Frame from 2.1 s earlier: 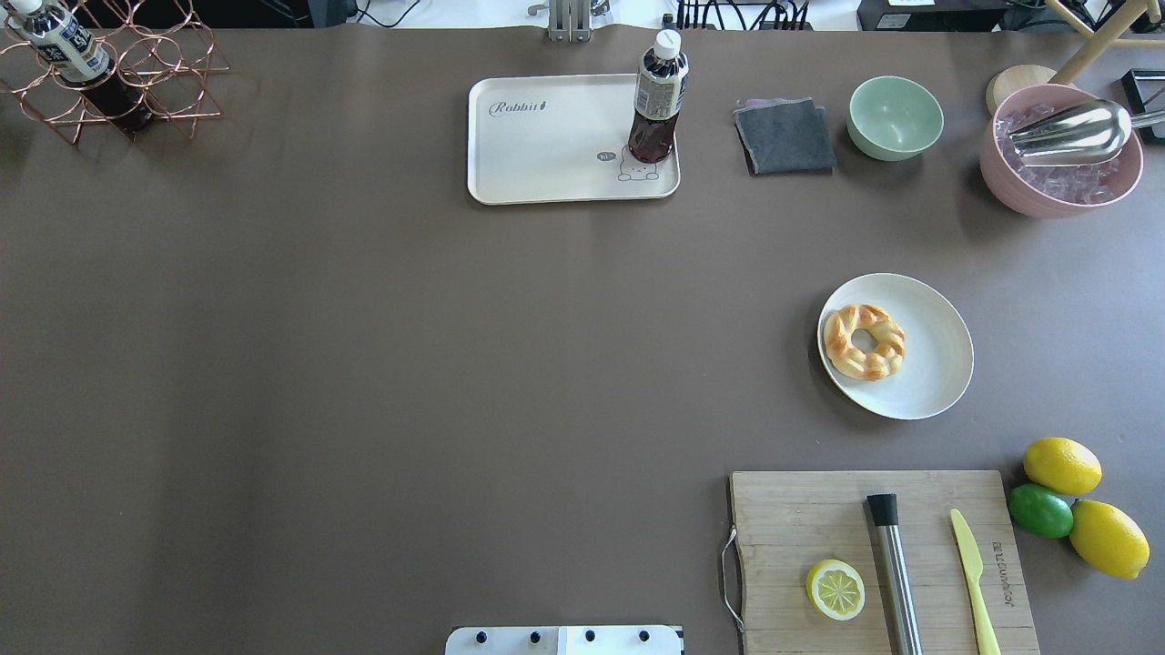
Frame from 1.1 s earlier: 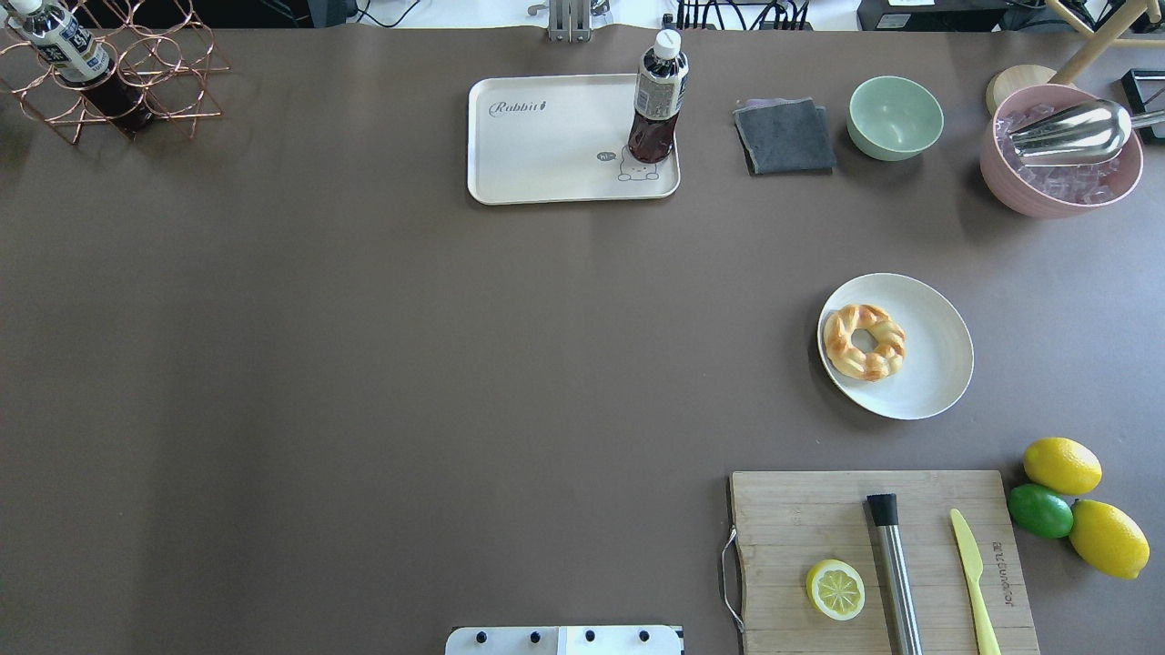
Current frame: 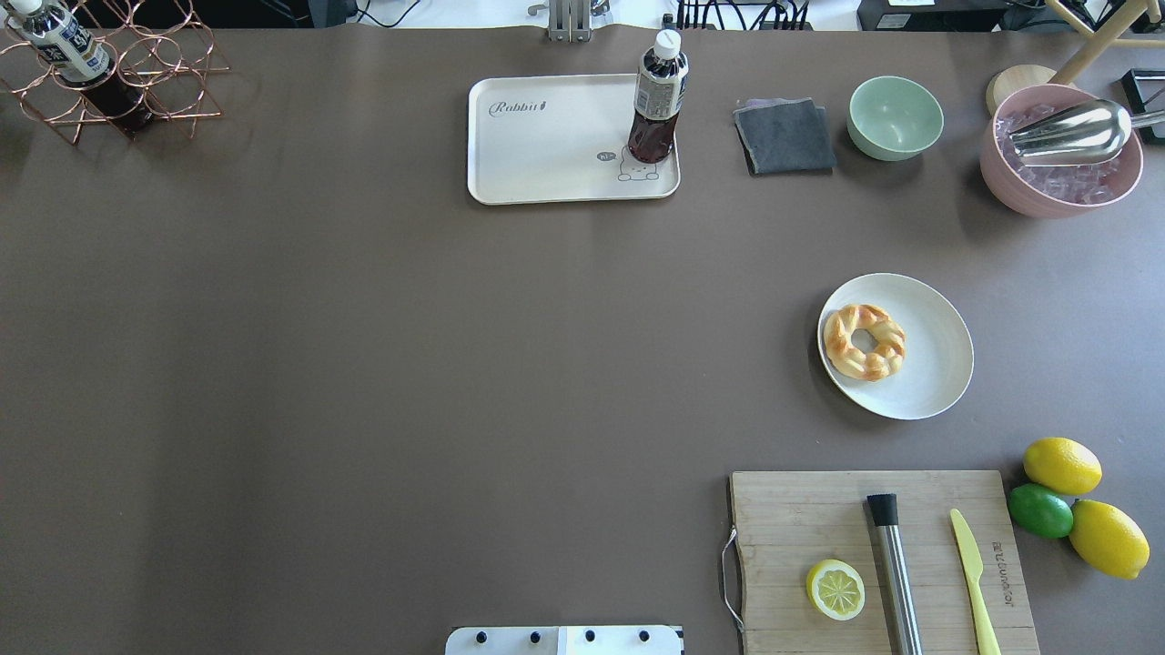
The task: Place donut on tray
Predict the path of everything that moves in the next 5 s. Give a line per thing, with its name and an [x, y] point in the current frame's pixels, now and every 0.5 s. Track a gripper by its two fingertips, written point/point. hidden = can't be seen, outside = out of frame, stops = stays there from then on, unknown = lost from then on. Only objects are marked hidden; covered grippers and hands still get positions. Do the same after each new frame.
robot's right gripper: outside outside outside outside outside outside outside outside outside [1047, 329]/[1106, 336] [975, 332]/[1031, 330]

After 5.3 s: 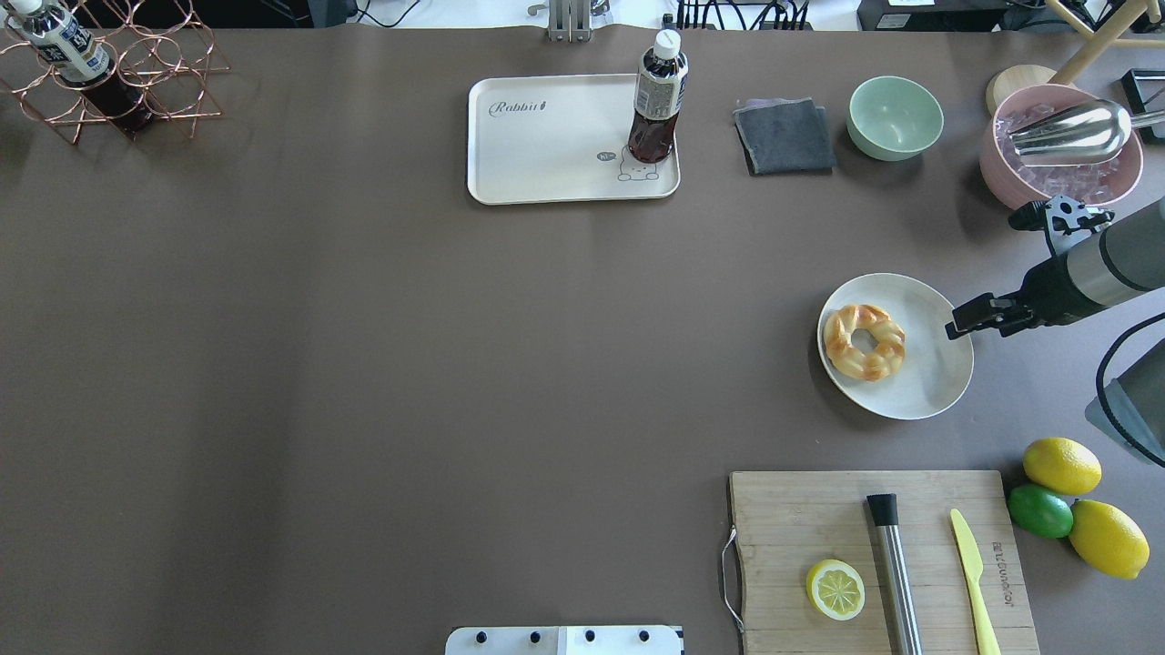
braided ring donut: [865, 342] [866, 341] [868, 339] [816, 329] [730, 313] [645, 299] [564, 295] [484, 290] [454, 282] [442, 274] [439, 270]
round white plate: [896, 346] [896, 345] [897, 344] [846, 336] [759, 322] [673, 311] [590, 308] [506, 306] [476, 299] [463, 290] [459, 287]
robot's left gripper: outside outside outside outside outside outside/[63, 234] [218, 248]/[282, 234] [318, 274]/[376, 261] [339, 293]/[392, 280] [345, 300]/[390, 288] [358, 300]/[384, 292]
robot's right gripper: [951, 333]/[1002, 330] [935, 334]/[977, 331] [945, 334]/[952, 333] [925, 320]/[929, 320] [856, 309]/[860, 309] [730, 320]/[733, 321] [632, 315]/[636, 317] [577, 320]/[581, 321] [553, 312]/[557, 313] [542, 304]/[546, 306] [542, 301]/[546, 302]

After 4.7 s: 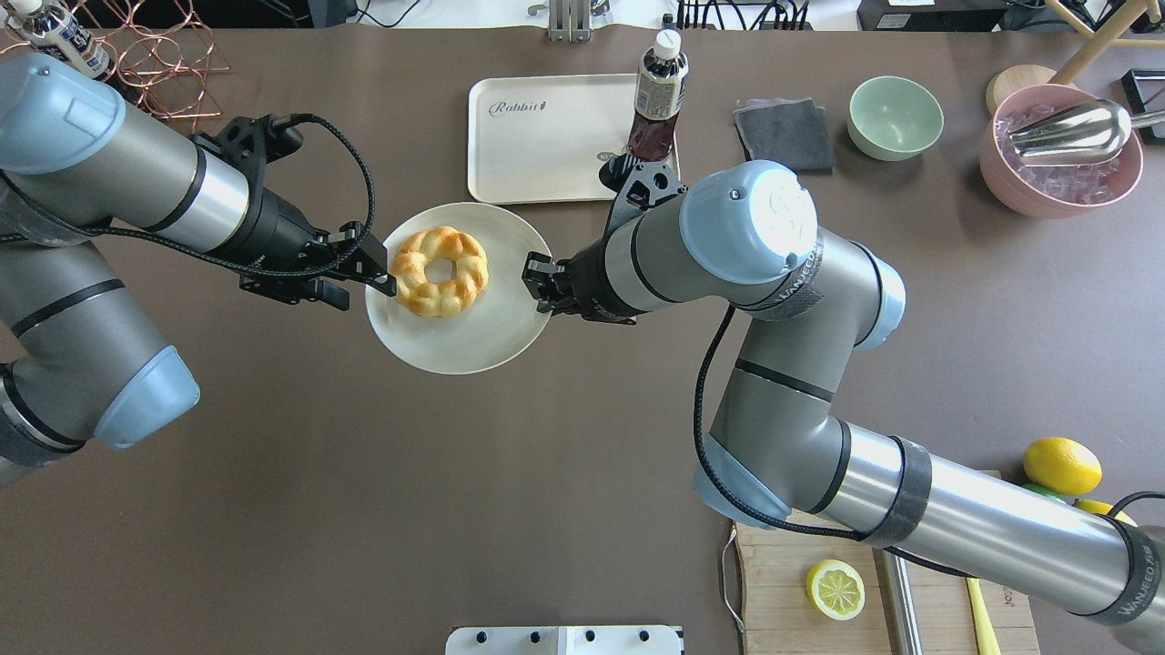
braided ring donut: [439, 271] [438, 268] [439, 262] [450, 249] [473, 217] [497, 159] [507, 137] [514, 132] [524, 131] stops
round white plate: [459, 287] [459, 284] [461, 279] [471, 265] [497, 229] [519, 166] [529, 144] [535, 137] [544, 133] stops
robot's left gripper: [346, 301]/[389, 289] [365, 298]/[378, 294] [372, 296]/[374, 295] [377, 292]/[379, 292] [416, 242]/[418, 242] [443, 188]/[445, 187] [461, 162]/[463, 161] [474, 157]/[475, 156] [470, 162]/[495, 149] [385, 151]/[442, 124] [189, 172]/[261, 171]
robot's right gripper: [542, 304]/[546, 305] [542, 299]/[546, 300] [541, 296]/[547, 298] [543, 282]/[579, 301] [642, 281]/[706, 316] [786, 312]/[850, 336] [923, 352]/[985, 367] [1005, 379]/[1064, 389] [1029, 379]/[1085, 388] [1050, 369]/[1105, 378] [1128, 349]/outside

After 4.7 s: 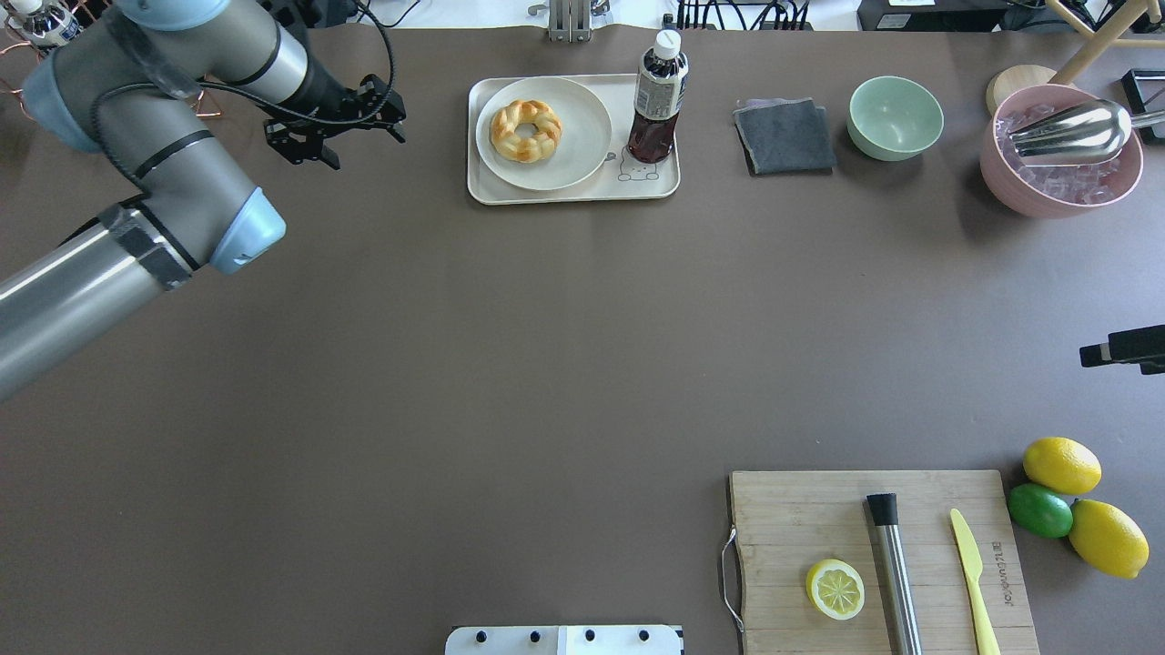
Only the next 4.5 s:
robot's left gripper: [333, 159]/[394, 137] [98, 173]/[175, 183] outside outside outside outside outside outside outside outside
robot's right gripper: [1072, 362]/[1126, 370] [1161, 349]/outside outside outside outside outside outside outside outside outside

